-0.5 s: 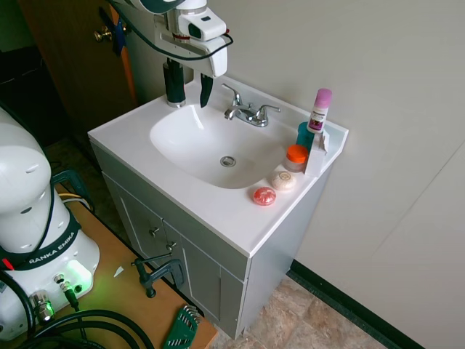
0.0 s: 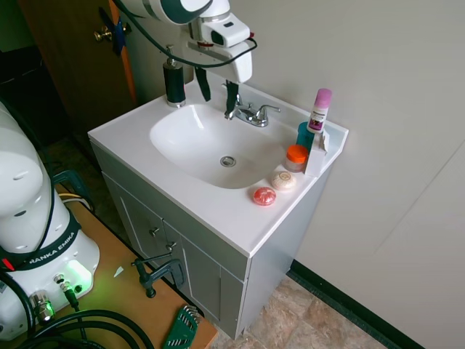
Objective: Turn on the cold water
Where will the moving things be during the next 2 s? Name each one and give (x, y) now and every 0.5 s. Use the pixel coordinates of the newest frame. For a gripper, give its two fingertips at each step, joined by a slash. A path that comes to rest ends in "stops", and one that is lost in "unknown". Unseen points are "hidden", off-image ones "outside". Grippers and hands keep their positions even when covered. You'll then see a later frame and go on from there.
gripper: (230, 109)/(209, 97) (286, 106)/(266, 99) (299, 103)/(280, 96) (291, 107)/(273, 101) (275, 121)/(257, 113)

